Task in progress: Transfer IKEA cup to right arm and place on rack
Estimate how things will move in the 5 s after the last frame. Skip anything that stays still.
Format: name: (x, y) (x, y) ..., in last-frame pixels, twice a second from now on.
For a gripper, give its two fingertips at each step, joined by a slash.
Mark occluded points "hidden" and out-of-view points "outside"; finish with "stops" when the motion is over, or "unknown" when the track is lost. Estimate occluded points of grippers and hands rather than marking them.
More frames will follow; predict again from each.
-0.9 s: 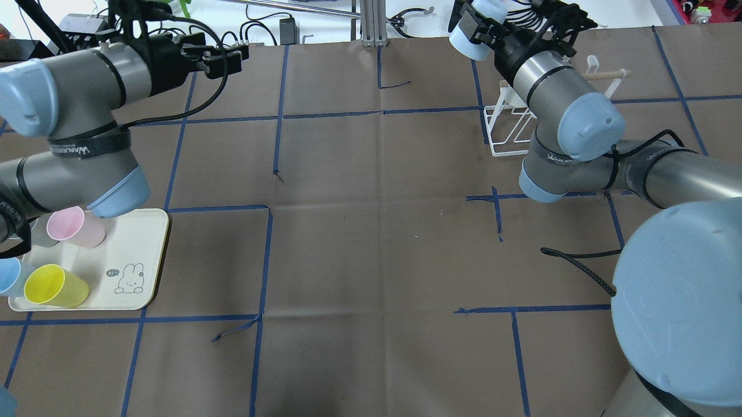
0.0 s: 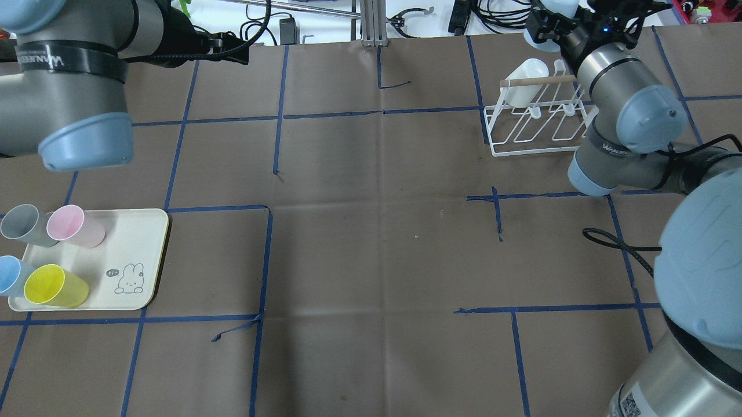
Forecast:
light blue cup: (550, 22) (598, 23) (610, 26) (602, 46) (581, 76) stops
robot's left gripper: (179, 86)/(233, 86) (162, 122)/(221, 120) (170, 136)/(226, 134) (165, 138)/(222, 137) (166, 136)/(224, 136) (174, 134)/(232, 135) (171, 132)/(229, 133) (169, 132)/(227, 133) (168, 131)/(226, 132) (160, 134)/(218, 133) (157, 138)/(215, 135)
robot's right gripper: (567, 3)/(601, 2) (588, 8)/(622, 6) (596, 20)/(629, 19) (591, 32)/(623, 32) (585, 39)/(620, 39) (582, 39)/(626, 39) (592, 20)/(638, 20) (599, 6)/(648, 6) (603, 23)/(652, 20) (602, 40)/(650, 41) (600, 52)/(649, 56)

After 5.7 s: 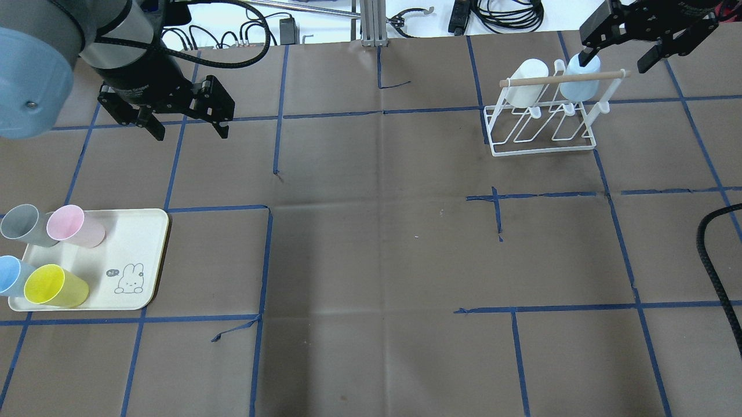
robot's right gripper: (582, 63)/(636, 69) (562, 83)/(624, 89) (537, 101)/(601, 108) (521, 116)/(585, 121) (507, 123)/(571, 125) (496, 154)/(560, 151) (497, 178)/(561, 175) (498, 178)/(561, 175) (500, 175)/(564, 171) (509, 174)/(574, 168) (509, 174)/(574, 169)

